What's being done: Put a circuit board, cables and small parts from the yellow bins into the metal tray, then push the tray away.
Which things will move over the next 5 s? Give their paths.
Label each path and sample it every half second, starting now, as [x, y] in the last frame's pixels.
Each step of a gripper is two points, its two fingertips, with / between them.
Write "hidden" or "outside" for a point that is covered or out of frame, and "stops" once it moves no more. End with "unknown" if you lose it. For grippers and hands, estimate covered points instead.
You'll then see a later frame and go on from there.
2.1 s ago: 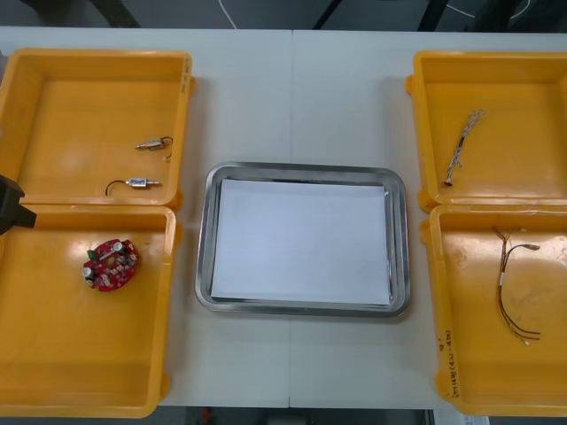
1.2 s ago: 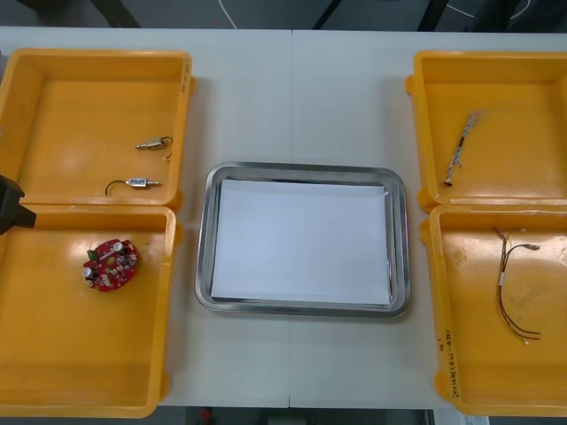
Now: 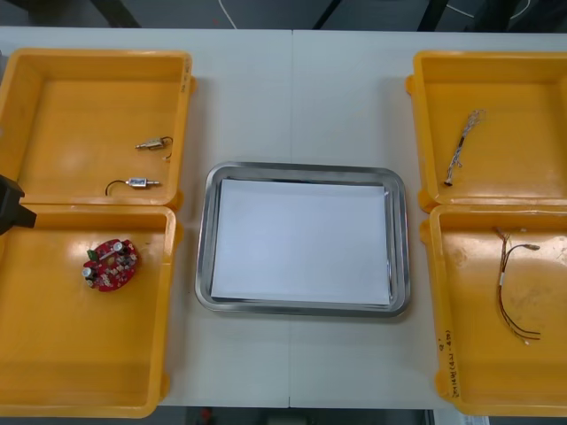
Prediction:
robot's left gripper: [31, 223]/outside [31, 223]/outside [31, 223]/outside [31, 231]/outside [21, 232]/outside [35, 224]/outside [54, 229]/[22, 239] [74, 244]/[45, 256] [86, 261]/[59, 274] [96, 265]/[70, 277] [87, 276]/[78, 280]
robot's right gripper: outside outside outside outside outside [565, 254]/outside [533, 255]/[565, 266] [517, 268]/[550, 279] [500, 263]/[530, 274] [487, 261]/[514, 272] [486, 273]/[513, 284]

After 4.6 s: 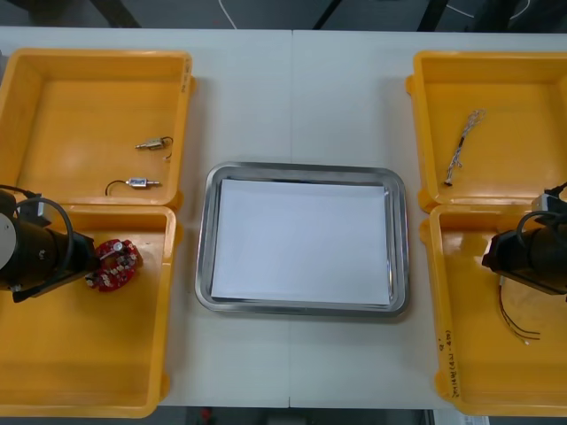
red round circuit board: [111, 265] [109, 271] [106, 274] [100, 268] [106, 250] [145, 229] [195, 228] [237, 245] [246, 251] [253, 255] [253, 255]
red and black cable: [507, 283] [507, 283] [506, 283] [506, 283] [506, 282] [517, 279] [539, 266] [565, 243] [552, 226] [542, 213] [541, 213]
robot's left gripper: [96, 266]/[70, 278] [88, 277]/[80, 280] [90, 279]/[80, 282] [78, 272]/[68, 275] [86, 253]/[76, 256] [124, 231]/[113, 233] [180, 223]/[170, 226] [218, 243]/[209, 245] [238, 256]/[229, 258] [249, 255]/[221, 261] [245, 246]/[216, 253]
robot's right gripper: [485, 263]/[513, 274] [486, 276]/[514, 286] [480, 282]/[507, 290] [480, 281]/[507, 289] [493, 284]/[494, 285] [494, 281]/[494, 281] [550, 282]/[551, 282] outside outside [545, 228]/[546, 228] [546, 229]/[547, 229]

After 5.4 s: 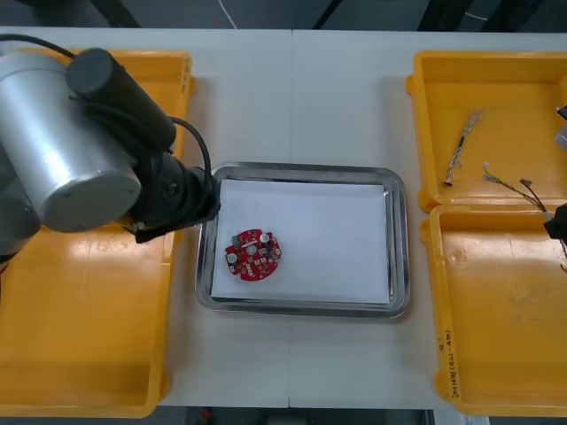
red and black cable: [542, 213] [524, 207] [464, 204] [401, 211] [363, 228] [346, 243] [341, 250] [337, 262] stops
small silver solenoid with wire: hidden [136, 183] [136, 183] [136, 183] [136, 183] [136, 183] [137, 183] [138, 181] [139, 176] [138, 168] [126, 146]
robot's left gripper: [211, 213]/[180, 223] [148, 165]/[117, 180] [120, 131]/[90, 144] [114, 120]/[91, 142] [122, 139]/[102, 160] [138, 155]/[120, 175] [147, 167]/[130, 187] [152, 171]/[135, 191] [148, 176]/[142, 182] [146, 170]/[140, 177] [126, 147]/[120, 154]
robot's right gripper: [547, 229]/[548, 228] [533, 221]/[534, 221] [470, 213]/[471, 212] [397, 219]/[397, 218] [365, 231]/[365, 230] [350, 245]/[350, 245] [343, 247]/[343, 247] [347, 266]/[347, 265] [338, 275]/[345, 250] [332, 270]/[340, 242] [363, 236]/[376, 207]

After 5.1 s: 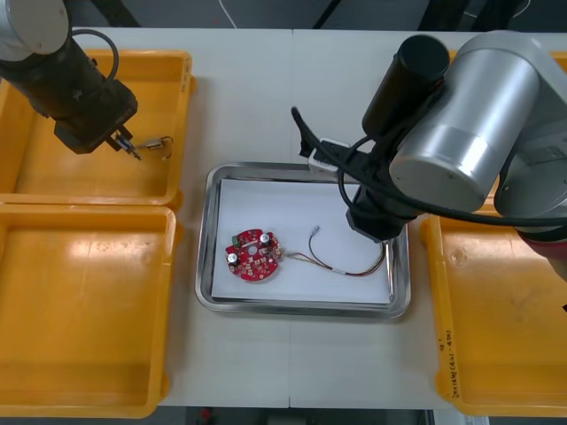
small silver solenoid with wire: [123, 142] [137, 132] [180, 155] [222, 178] [241, 188] [242, 192] [243, 195] stops
robot's left gripper: [128, 142]/[122, 148] [143, 130]/[134, 135] [194, 138]/[184, 142] [241, 174]/[231, 177] [247, 185]/[238, 188] [250, 186]/[241, 188] [249, 189]/[236, 192] [256, 187]/[230, 194] [242, 165]/[213, 175] [189, 130]/[160, 145] [145, 118]/[119, 134]
robot's right gripper: [361, 223]/[375, 195] [380, 158]/[401, 133] [454, 98]/[483, 82] [512, 77]/[547, 68] [542, 72]/outside [513, 93]/[546, 94] [506, 96]/[538, 101] [491, 105]/[522, 114] [471, 108]/[500, 116] [466, 115]/[493, 123] [457, 122]/[483, 131]

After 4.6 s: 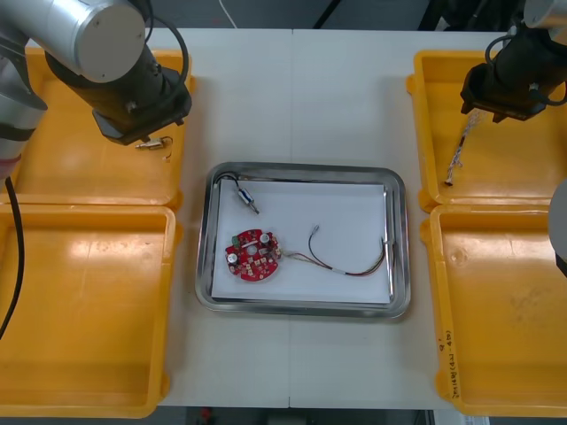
twisted white and black cable: [462, 146] [462, 146] [462, 146] [462, 146] [462, 146] [462, 146] [463, 144] [471, 142] [478, 141] [512, 107] [470, 89]
small silver solenoid with wire: [156, 144] [156, 144] [156, 144] [156, 144] [156, 144] [156, 144] [156, 144] [155, 143] [155, 143] [136, 127] [112, 110]
robot's left gripper: [177, 123]/[149, 138] [141, 117]/[116, 134] [132, 98]/[113, 120] [146, 111]/[133, 135] [146, 117]/[136, 141] [158, 127]/[149, 151] [159, 129]/[151, 153] [161, 143]/[157, 154] [162, 142]/[160, 149] [142, 127]/[139, 134] [123, 112]/[119, 118]
robot's right gripper: [464, 114]/[491, 122] [458, 127]/[483, 136] [454, 148]/[478, 157] [448, 151]/[472, 160] [447, 154]/[471, 163] [448, 153]/[471, 163] [448, 148]/[472, 157] [458, 153]/[459, 153] [473, 148]/[474, 148] [505, 114]/[506, 114] [464, 95]/[464, 95]

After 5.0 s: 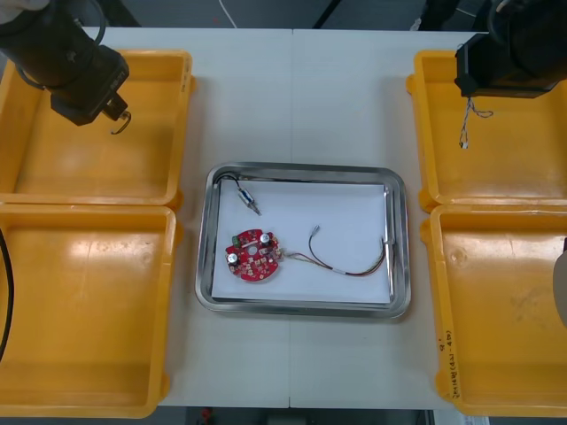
twisted white and black cable: [470, 89] [422, 120] [375, 151] [342, 179] [337, 197] [339, 203] stops
small silver solenoid with wire: [112, 110] [120, 111] [127, 112] [135, 114] [144, 116] [148, 116] [151, 117] [152, 118] [164, 124] [192, 140] [224, 154]
robot's left gripper: [123, 112]/[119, 118] [127, 101]/[120, 108] [131, 108]/[123, 114] [145, 114]/[136, 118] [150, 116]/[141, 119] [154, 116]/[145, 120] [157, 117]/[148, 121] [158, 118]/[149, 121] [167, 121]/[158, 124] [201, 136]/[192, 139] [244, 149]/[236, 153]
robot's right gripper: [464, 95]/[464, 95] [409, 111]/[410, 111] [365, 148]/[365, 148] [348, 190]/[348, 190] [334, 200]/[334, 200] [342, 209]/[342, 208] [337, 226]/[339, 201] [340, 234]/[341, 209] [344, 213]/[347, 184] [370, 183]/[383, 155] [458, 165]/[484, 146]

